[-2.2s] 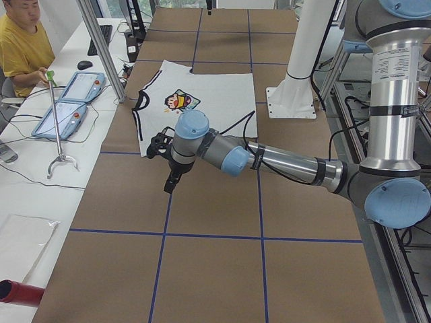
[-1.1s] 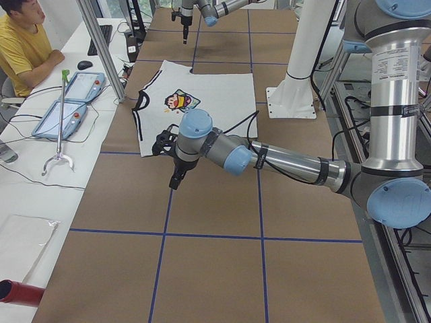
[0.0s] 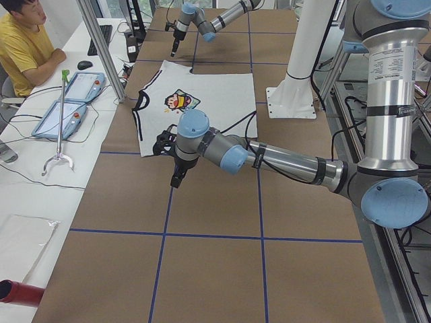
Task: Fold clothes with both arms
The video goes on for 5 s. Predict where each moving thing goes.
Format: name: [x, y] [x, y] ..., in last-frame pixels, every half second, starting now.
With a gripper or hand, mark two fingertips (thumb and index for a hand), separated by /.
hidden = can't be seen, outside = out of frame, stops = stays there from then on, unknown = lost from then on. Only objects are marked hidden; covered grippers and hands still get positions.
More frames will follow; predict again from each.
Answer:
hand on the left: [61, 51]/[65, 55] [61, 51]/[65, 55] [61, 51]/[65, 55] [61, 51]/[65, 55] [61, 51]/[65, 55] [55, 54]/[60, 58] [42, 63]/[47, 67] [25, 76]/[30, 81] [14, 85]/[19, 90] stops
robot's right gripper: [172, 56]/[173, 52] [166, 58]/[168, 53] [162, 61]/[165, 57] [162, 62]/[165, 59] [163, 61]/[163, 60] [163, 62]/[163, 62] [162, 73]/[162, 73] [158, 80]/[158, 80] [157, 80]/[157, 80] [155, 80]/[155, 80] [149, 77]/[154, 73]

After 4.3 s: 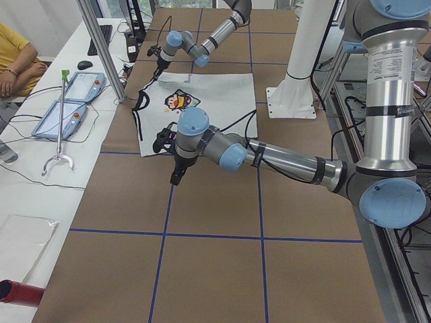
hand on the left: [9, 87]/[15, 93] [12, 87]/[18, 92] [14, 87]/[20, 92] [15, 87]/[21, 92] [15, 87]/[22, 92] stops
hand on the right: [1, 83]/[2, 94] [3, 85]/[6, 94] [5, 86]/[10, 94] [6, 86]/[10, 94] [6, 86]/[11, 94] [7, 86]/[12, 94] stops
robot's left gripper: [176, 182]/[187, 163] [176, 181]/[186, 163] [170, 171]/[176, 152] [163, 156]/[169, 139] [152, 154]/[155, 137] [142, 156]/[144, 143] [143, 154]/[145, 146] [143, 156]/[144, 149] [142, 156]/[143, 150] [143, 158]/[144, 152] [144, 156]/[144, 154]
robot's right gripper: [155, 80]/[156, 80] [151, 79]/[154, 76] [151, 69]/[157, 64] [165, 56]/[171, 52] [176, 43]/[180, 39] [182, 40]/[185, 36] stops

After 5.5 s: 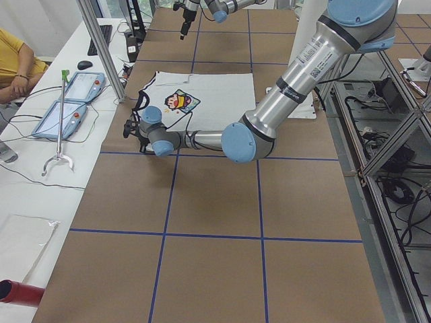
robot's left gripper: [143, 149]/[143, 148] [145, 128]/[145, 128] [146, 118]/[146, 118] [146, 118]/[146, 114] [156, 112]/[158, 100] [180, 112]/[183, 99] [197, 113]/[199, 96] [200, 115]/[201, 98] stops
robot's right gripper: [182, 40]/[185, 36] [182, 40]/[185, 36] [182, 40]/[185, 36] [181, 40]/[185, 36] [182, 39]/[186, 36] [201, 45]/[207, 42] [232, 62]/[239, 57] [248, 73]/[256, 69] [249, 75]/[256, 71] stops

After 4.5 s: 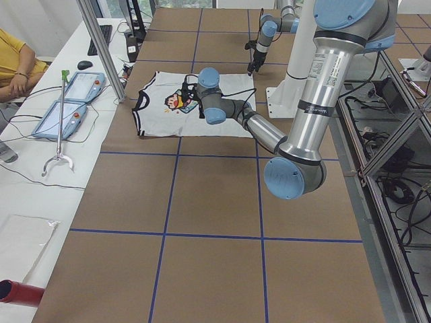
hand on the left: [17, 87]/[24, 92] [17, 87]/[24, 92] [17, 87]/[24, 92] [17, 87]/[24, 92] [17, 87]/[24, 92] [17, 87]/[24, 92] [17, 87]/[24, 92] [17, 87]/[24, 92] [21, 82]/[27, 86] [30, 69]/[36, 74] [32, 70]/[39, 73]
robot's left gripper: [201, 115]/[202, 98] [201, 116]/[202, 99] [201, 116]/[202, 100] [208, 116]/[208, 99] [232, 123]/[228, 108] [249, 135]/[243, 122] [256, 138]/[250, 128] [258, 140]/[253, 132] [258, 138]/[256, 136] [257, 135]/[257, 135] [259, 128]/[259, 128]

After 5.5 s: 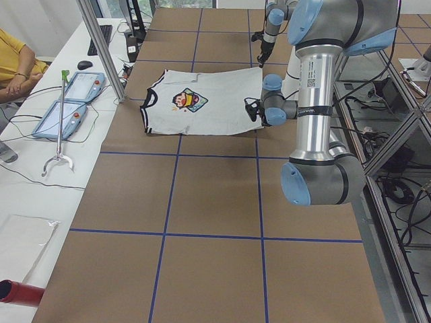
white cartoon-print T-shirt: [204, 102] [204, 101] [201, 101] [193, 100] [188, 100] [184, 100] [181, 100] stops
robot's left gripper: [263, 125]/[263, 125] [265, 120]/[265, 119] [252, 115]/[252, 115] [214, 111]/[214, 110] [187, 116]/[187, 116] [170, 121]/[170, 121] [161, 122]/[161, 122] [157, 125]/[157, 125] [155, 126]/[155, 126] [154, 127]/[154, 124] [149, 129]/[149, 122]
robot's right gripper: [260, 68]/[260, 68] [262, 66]/[262, 66] [250, 63]/[250, 63] [226, 61]/[226, 61] [200, 59]/[200, 59] [183, 60]/[183, 60] [173, 62]/[173, 62] [172, 64]/[172, 64] [171, 65]/[171, 64] [169, 66]/[172, 64] [170, 65]/[174, 62]

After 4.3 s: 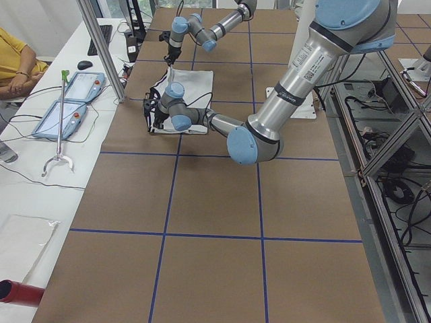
white cartoon-print T-shirt: [181, 101] [181, 101] [181, 101] [181, 101] [181, 101] [181, 101] [181, 101] [188, 99] [205, 94] [231, 89] [238, 88]
robot's left gripper: [155, 126]/[155, 125] [151, 129]/[151, 122] [148, 128]/[148, 121] [148, 126]/[148, 119] [148, 126]/[148, 119] [148, 127]/[148, 120] [148, 127]/[148, 120] [148, 124]/[148, 117] [160, 116]/[160, 109] [183, 108]/[182, 100] [202, 108]/[200, 100]
robot's right gripper: [170, 66]/[172, 64] [168, 65]/[173, 63] [182, 67]/[186, 65] [200, 71]/[206, 69] [207, 73]/[212, 70] [209, 74]/[213, 72] [211, 74]/[212, 73] [215, 70]/[215, 70] [242, 68]/[242, 68] [273, 70]/[273, 70] [269, 70]/[272, 66]

